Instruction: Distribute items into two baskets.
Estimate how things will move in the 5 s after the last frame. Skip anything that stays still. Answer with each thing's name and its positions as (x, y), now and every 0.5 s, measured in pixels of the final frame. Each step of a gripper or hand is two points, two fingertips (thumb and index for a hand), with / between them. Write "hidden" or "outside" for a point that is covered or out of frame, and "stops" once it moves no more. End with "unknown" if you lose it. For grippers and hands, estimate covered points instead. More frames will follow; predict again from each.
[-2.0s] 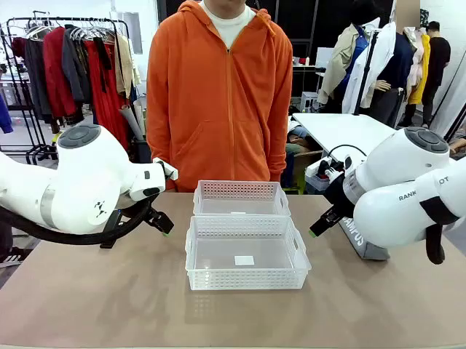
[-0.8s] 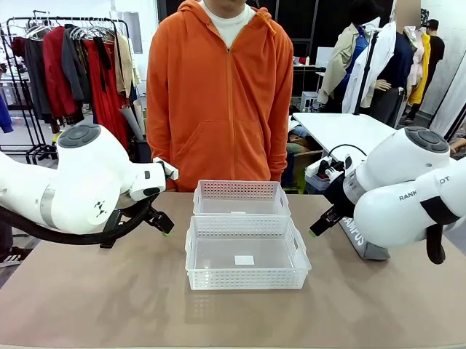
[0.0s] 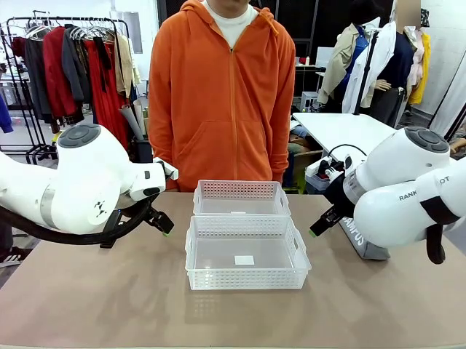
robot's left gripper: (168, 233)/(143, 219) (168, 233)/(143, 219) (167, 233)/(143, 219) (165, 228)/(140, 214) (165, 222)/(139, 209) (165, 224)/(140, 210) (167, 224)/(141, 211) (173, 217)/(146, 207) (186, 203)/(159, 204) (188, 202)/(162, 204) (196, 179)/(170, 192)
robot's right gripper: (333, 218)/(313, 234) (333, 218)/(313, 234) (333, 218)/(312, 234) (334, 210)/(312, 227) (332, 205)/(307, 222) (335, 207)/(310, 224) (330, 209)/(305, 224) (316, 203)/(290, 209) (325, 195)/(301, 187) (323, 195)/(300, 188) (309, 182)/(290, 162)

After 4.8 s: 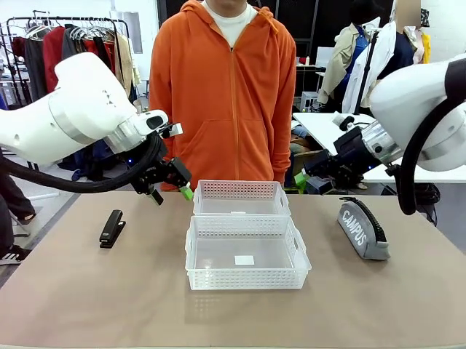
robot's left gripper: (191, 197)/(164, 202) (195, 143)/(174, 167) (182, 111)/(172, 142) (172, 90)/(173, 127) (171, 89)/(173, 126) (168, 84)/(170, 121) stops
robot's right gripper: (319, 193)/(296, 180) (307, 162)/(293, 133) (316, 140)/(313, 104) (319, 136)/(320, 99) (320, 127)/(323, 88) stops

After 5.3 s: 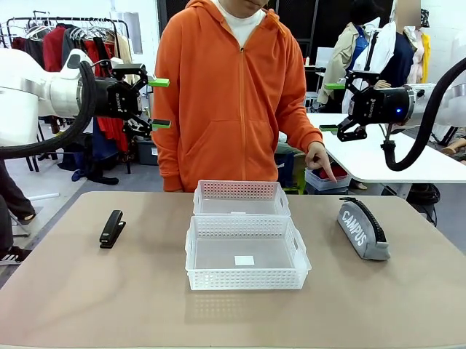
robot's right gripper: (321, 127)/(325, 88) (321, 127)/(325, 88) (321, 127)/(325, 88) (328, 130)/(324, 94) (353, 130)/(332, 106) (360, 136)/(335, 114) (371, 143)/(343, 128) (399, 161)/(366, 162) (384, 181)/(352, 181) (379, 186)/(349, 185) (380, 202)/(351, 202)

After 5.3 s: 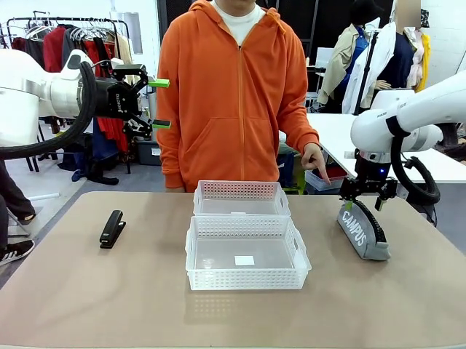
grey CAMPUS pencil case: (363, 229) (364, 229) (364, 230) (365, 228) (368, 218) (372, 199) (378, 160) (381, 128) (380, 121) stops
hand on the right: (304, 163)/(330, 184) (302, 163)/(328, 183) (301, 162)/(326, 183) (299, 162)/(324, 182) (298, 162)/(322, 182) (298, 161)/(322, 182) (297, 162)/(323, 181) (285, 184)/(295, 192) outside outside (274, 149)/(282, 168)
robot's right gripper: (378, 210)/(350, 209) (376, 213)/(349, 213) (369, 217)/(355, 216) (365, 217)/(361, 217) (367, 208)/(364, 208) (374, 185)/(370, 185) (379, 146)/(375, 146) (383, 110)/(379, 110) (382, 105)/(378, 104) stops

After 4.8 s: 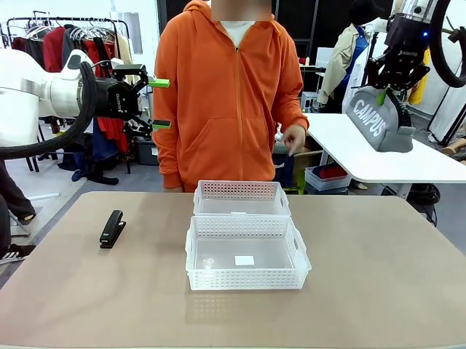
grey CAMPUS pencil case: (380, 121) (380, 121) (380, 121) (380, 121) (353, 116) (325, 113) (304, 117) (284, 123) (279, 125) stops
hand on the right: (284, 141)/(290, 156) (266, 154)/(276, 176) (261, 154)/(270, 178) (261, 153)/(268, 176) (261, 153)/(269, 176) (262, 153)/(269, 176) (271, 168)/(277, 184) (282, 187)/(288, 194) outside outside outside
robot's right gripper: (382, 105)/(378, 104) (382, 105)/(378, 104) (382, 105)/(378, 104) (382, 105)/(378, 104) (354, 103)/(351, 103) (322, 98)/(320, 99) (301, 103)/(300, 104) (281, 111)/(280, 112) (277, 113)/(277, 114) stops

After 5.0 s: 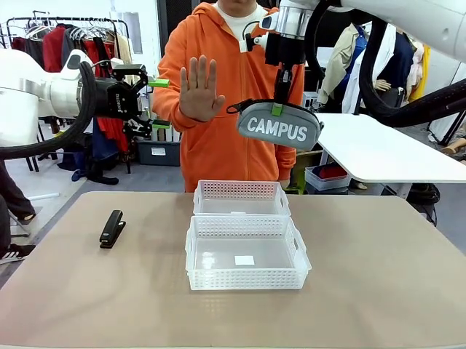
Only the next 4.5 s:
grey CAMPUS pencil case: (279, 126) (279, 126) (279, 126) (279, 126) (278, 126) (271, 135) (258, 154) (253, 171) (253, 180) (254, 187)
hand on the left: (223, 97)/(213, 61) (213, 112)/(208, 103) (211, 151)/(214, 169) (213, 159)/(217, 181) stops
robot's right gripper: (276, 114)/(276, 115) (276, 114)/(276, 115) (276, 114)/(276, 115) (276, 114)/(276, 115) (276, 114)/(276, 115) (269, 124)/(269, 125) (255, 143)/(256, 144) (251, 160)/(252, 162) (251, 176)/(251, 178) (251, 179)/(252, 180)

